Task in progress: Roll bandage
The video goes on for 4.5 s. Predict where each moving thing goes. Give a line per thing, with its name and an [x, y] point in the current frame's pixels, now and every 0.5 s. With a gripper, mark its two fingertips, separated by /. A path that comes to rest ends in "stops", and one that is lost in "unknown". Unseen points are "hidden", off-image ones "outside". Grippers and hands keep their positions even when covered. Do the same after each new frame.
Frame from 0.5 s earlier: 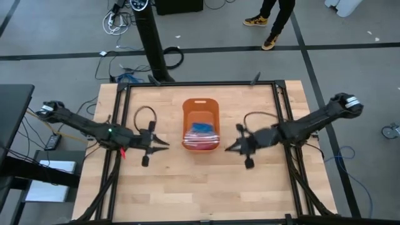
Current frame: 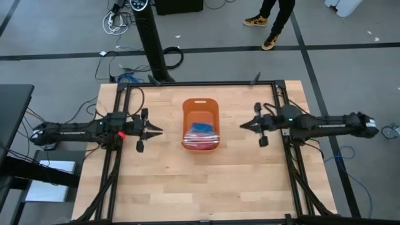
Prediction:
robot's left gripper: [163, 131]/[163, 134] [154, 125]/[154, 128] [157, 127]/[157, 130] [157, 129]/[157, 131] [157, 125]/[157, 128] stops
robot's right gripper: [239, 127]/[239, 127] [255, 123]/[255, 123] [253, 125]/[253, 125] [249, 127]/[249, 127] [249, 122]/[249, 122] stops

